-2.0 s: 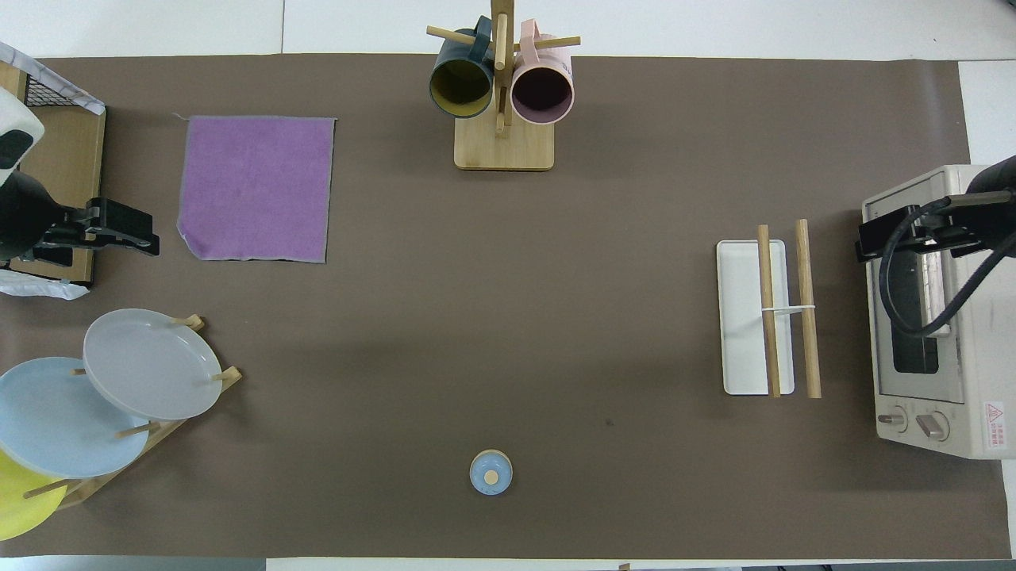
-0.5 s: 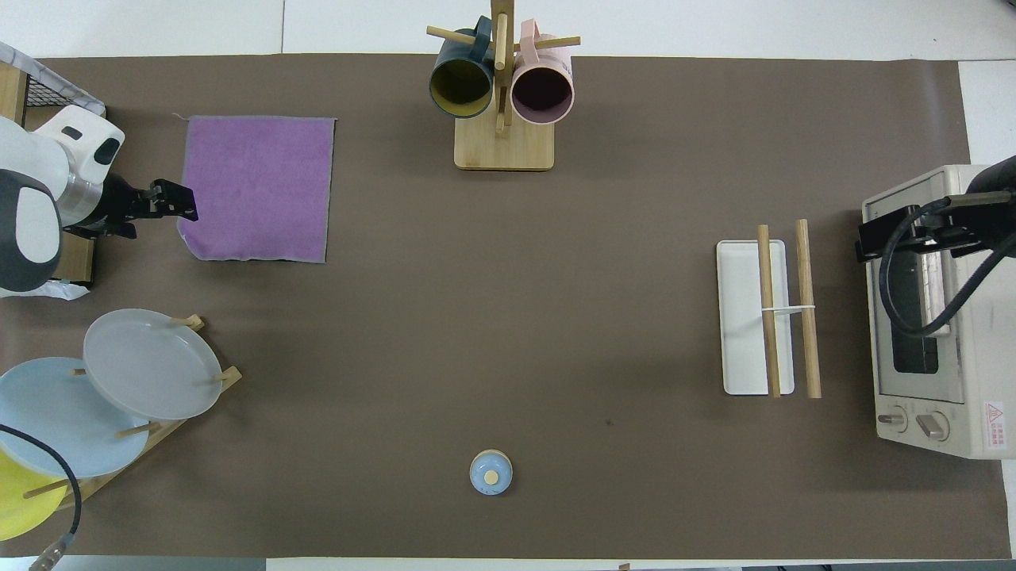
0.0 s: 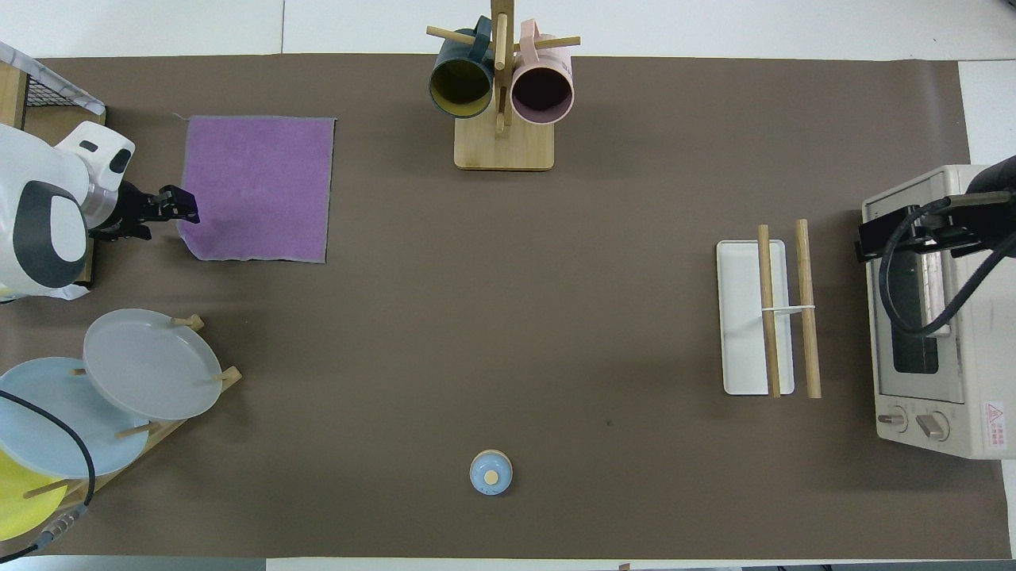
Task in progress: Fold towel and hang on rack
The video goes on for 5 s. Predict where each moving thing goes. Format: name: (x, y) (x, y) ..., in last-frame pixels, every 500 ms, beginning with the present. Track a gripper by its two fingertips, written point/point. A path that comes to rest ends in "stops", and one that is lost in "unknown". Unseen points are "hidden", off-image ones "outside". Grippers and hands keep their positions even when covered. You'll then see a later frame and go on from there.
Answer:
purple and grey towel: (257, 187) (257, 187) (257, 187) (257, 187) (260, 187) (297, 196) (311, 214) stops
robot's left gripper: (188, 215)/(141, 231) (187, 224)/(156, 235) (177, 234)/(173, 236) (174, 231)/(173, 232) (187, 208)/(186, 209) (301, 241)/(300, 241) (327, 261)/(305, 259) (284, 239)/(228, 241) (296, 232)/(250, 239) (295, 234)/(261, 238) (290, 235)/(273, 238)
robot's right gripper: (952, 246)/(864, 251) (952, 246)/(864, 251) (952, 246)/(864, 251) (952, 246)/(864, 251) (952, 247)/(864, 252) (951, 247)/(864, 252) (951, 248)/(863, 253) (950, 250)/(863, 254) (941, 271)/(855, 276) stops

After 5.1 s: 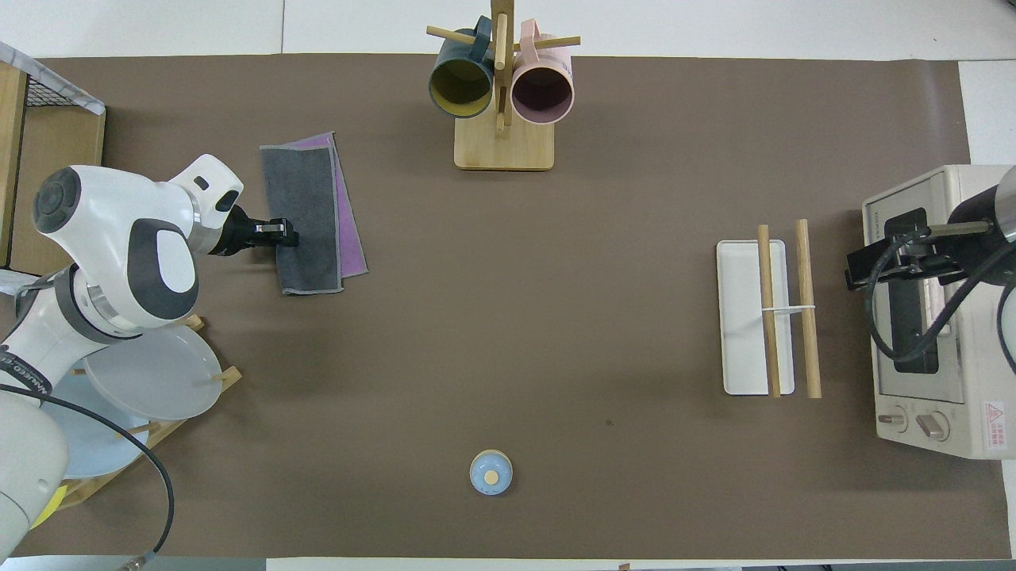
purple and grey towel: (311, 214) (311, 214) (331, 206) (351, 199) (387, 210) (431, 224) (439, 223) (440, 225) (435, 230) (441, 236) (495, 297)
robot's left gripper: (290, 235)/(275, 238) (285, 226)/(282, 226) (285, 198)/(282, 201) (334, 174)/(332, 179) (386, 187)/(387, 193) (417, 185)/(419, 191) (428, 191)/(430, 197) (430, 192)/(432, 198) (430, 196)/(432, 202) (423, 195)/(432, 224) (367, 177)/(380, 258)
robot's right gripper: (938, 274)/(853, 279) (928, 276)/(845, 279) (887, 289)/(810, 269) (763, 296)/(722, 230) (600, 292)/(590, 205) (541, 273)/(551, 183) (480, 270)/(488, 186) (472, 255)/(479, 182) (465, 217)/(466, 213) (463, 222)/(463, 220) (524, 260)/(523, 259)

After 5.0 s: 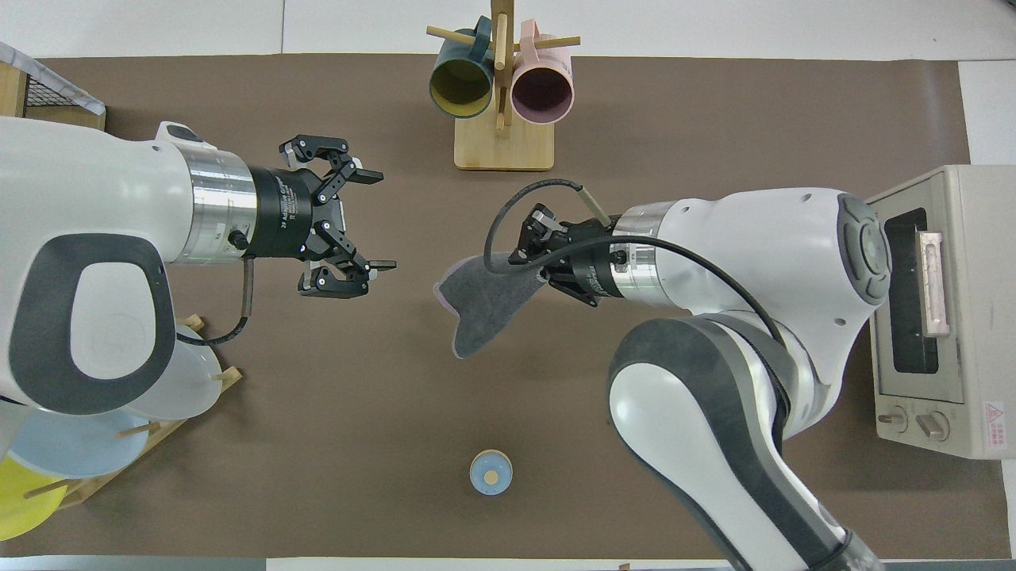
purple and grey towel: (486, 298) (585, 294) (684, 298) (758, 286) (781, 290) (804, 290) (805, 291) (791, 295) stops
robot's left gripper: (376, 178)/(390, 258) (285, 179)/(276, 257) (222, 200)/(177, 254) (173, 219)/(95, 236) (155, 242)/(69, 248) (165, 244)/(80, 247) stops
robot's right gripper: (514, 258)/(513, 257) (592, 278)/(591, 278) (708, 270)/(707, 269) (788, 278)/(786, 278) (840, 282)/(839, 282) (864, 286)/(863, 286) (864, 288)/(859, 288) (872, 289)/(856, 289) (927, 279)/(871, 284) (989, 250)/(908, 267) (981, 244)/(894, 256)

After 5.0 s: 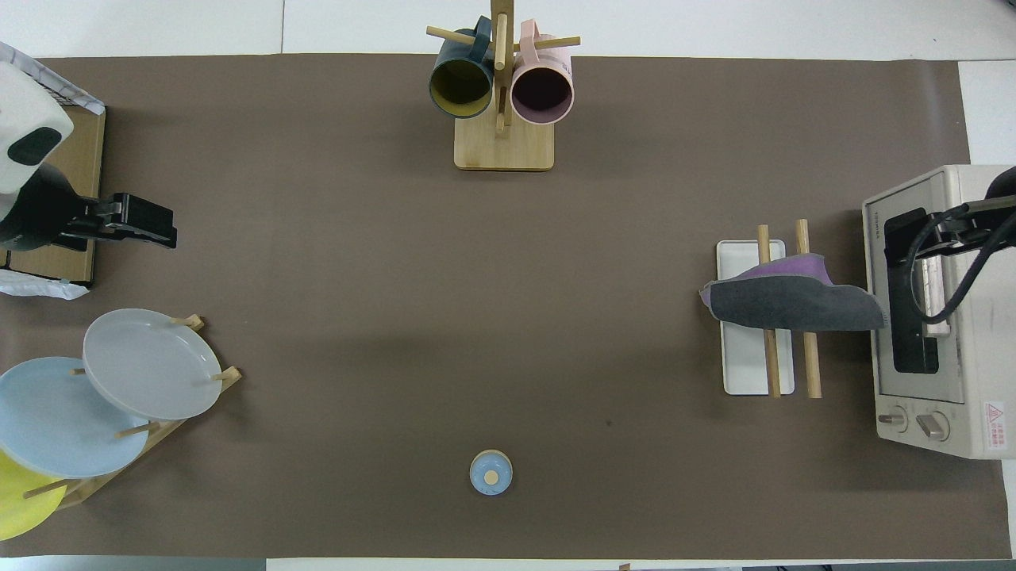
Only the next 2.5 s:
robot's right gripper: (980, 243)/(893, 255) (988, 234)/(899, 246) (1000, 238)/(911, 246) (1002, 234)/(913, 243) (1002, 233)/(912, 241) (990, 235)/(902, 245)

